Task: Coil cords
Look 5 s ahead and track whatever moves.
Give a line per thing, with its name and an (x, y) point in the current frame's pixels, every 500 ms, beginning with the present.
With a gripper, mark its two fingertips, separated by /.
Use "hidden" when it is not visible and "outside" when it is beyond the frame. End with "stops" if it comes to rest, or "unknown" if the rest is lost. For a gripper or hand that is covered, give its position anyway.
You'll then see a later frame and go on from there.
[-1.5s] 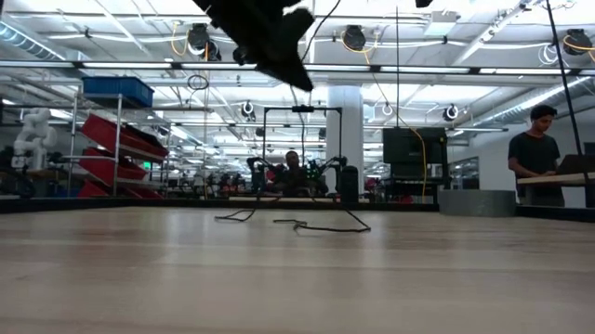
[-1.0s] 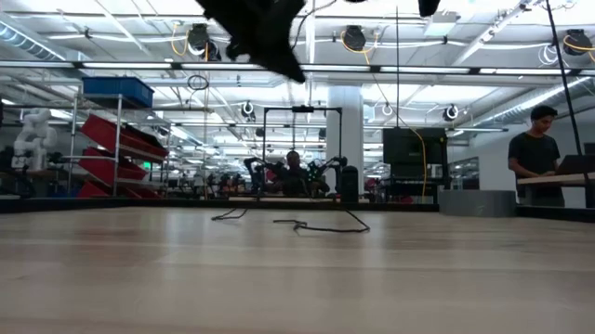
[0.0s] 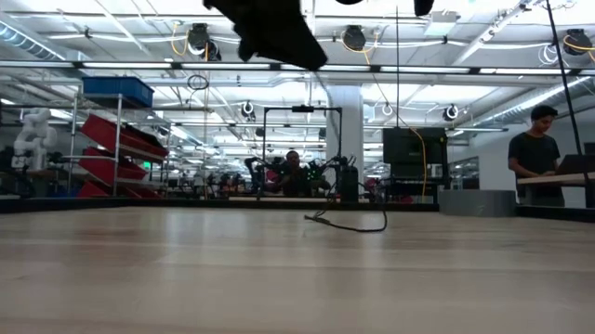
black cord: (344, 184) (349, 182) (355, 179) (358, 178) (359, 178) (364, 177) (359, 176) (348, 174) (338, 171) (320, 167) (310, 167)
robot's left gripper: (319, 67)/(324, 63) (301, 28)/(306, 21) (343, 2)/outside outside outside outside outside outside outside (255, 4)/(255, 4) outside

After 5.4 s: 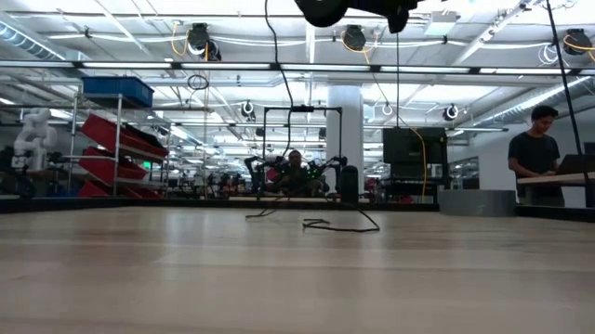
black cord: (297, 169) (320, 176) (341, 182) (349, 184) (349, 184) (351, 184) (351, 186) (351, 193) stops
black spool: (322, 3) (312, 0) (309, 0) (314, 0) (318, 0) hidden hidden hidden hidden hidden hidden
robot's left gripper: outside outside outside (345, 17)/(345, 17) (329, 43)/(329, 43) (329, 35)/(336, 29) (354, 53)/(368, 48) (389, 79)/(407, 74) (385, 67)/(403, 65) (380, 73)/(397, 74) (389, 76)/(403, 76)

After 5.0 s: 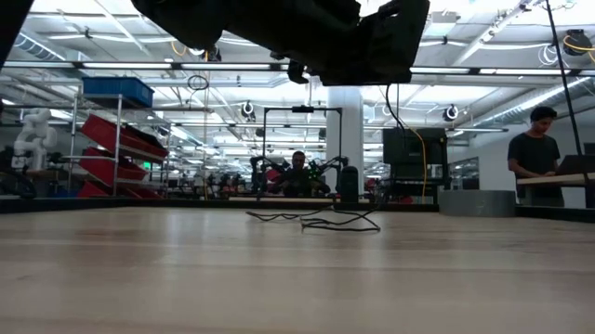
black cord: (351, 193) (347, 191) (332, 185) (310, 177) (285, 169) (279, 160) (275, 146) (283, 158) (291, 172) (298, 184) (303, 190)
black spool: hidden hidden hidden hidden hidden (337, 3) (309, 10) (305, 7) (304, 3) (305, 0) (324, 0)
robot's left gripper: (389, 75)/(403, 76) (371, 73)/(372, 73) (334, 79)/(334, 79) (274, 51)/(274, 51) outside outside outside outside outside (321, 26)/(321, 26) (310, 35)/(310, 35)
robot's right gripper: outside outside outside outside outside outside (330, 9)/(330, 9) (324, 5)/(324, 5) outside outside outside

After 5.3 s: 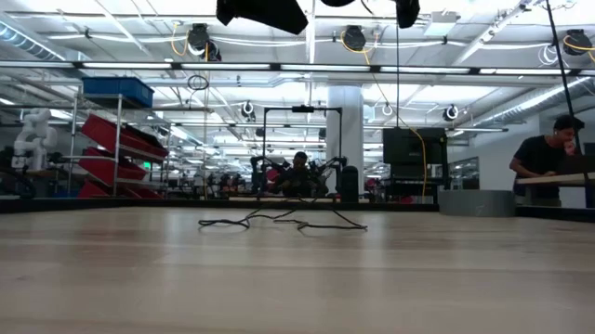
black cord: (307, 193) (316, 187) (316, 184) (316, 182) (316, 182) (316, 182) (316, 182) (316, 182) (311, 179) (284, 163) (250, 146)
black spool: (337, 0) hidden hidden hidden hidden hidden hidden hidden hidden hidden (353, 0)
robot's left gripper: (308, 31)/(311, 28) (289, 37)/(292, 36) (264, 7)/outside outside (321, 33)/(323, 19) (343, 84)/(353, 72) (350, 98)/(362, 93) (349, 110)/(360, 108) (328, 123)/(329, 123) (281, 90)/(281, 90) (249, 22)/(249, 21)

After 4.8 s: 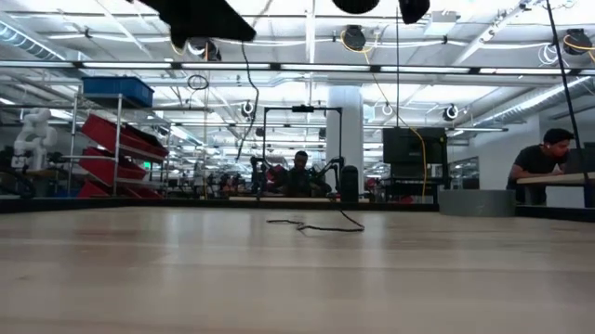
black cord: (268, 153) (223, 135) (216, 113) (211, 102) (250, 112) (275, 120) (281, 123) (289, 137) (293, 155) (292, 164) (294, 166)
black spool: (355, 0) (350, 0) (327, 26) (296, 33) (283, 32) (282, 30) (280, 30) (278, 33) (276, 35) (274, 33) (281, 31)
robot's left gripper: (263, 32)/(263, 32) (240, 24)/(240, 24) outside outside outside outside outside (339, 1)/(339, 1) (322, 27)/(322, 27) (317, 29)/(322, 22) (308, 36)/(315, 29)
robot's right gripper: outside outside (345, 28)/(345, 28) (312, 34)/(312, 34) (308, 30)/(308, 30) (307, 32)/(307, 32) (305, 29)/(305, 29) stops

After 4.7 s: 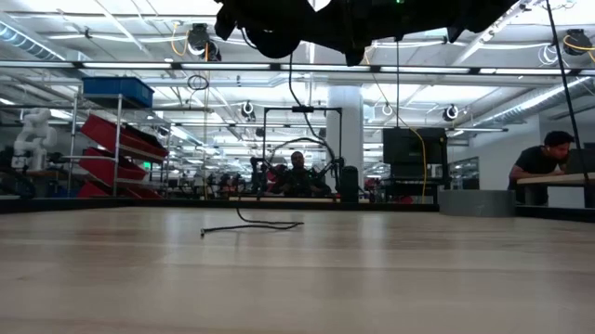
black cord: (291, 165) (296, 167) (314, 193) (310, 190) (308, 187) (316, 187) (324, 186) (321, 183) (295, 172) (270, 159) (265, 155)
black spool: (273, 32) (286, 31) (297, 32) (313, 15) (328, 2) (339, 1) (350, 0) hidden hidden hidden (323, 32)
robot's left gripper: (313, 33)/(320, 25) (306, 19)/(313, 9) outside outside (336, 8)/outside (383, 22)/(398, 6) (390, 44)/(404, 30) (389, 38)/(389, 37) (311, 30)/(311, 30) outside outside
robot's right gripper: (299, 31)/(299, 31) (312, 29)/(312, 29) (320, 35)/(320, 35) (325, 27)/(325, 27) outside outside outside outside outside outside (339, 39)/(339, 39)

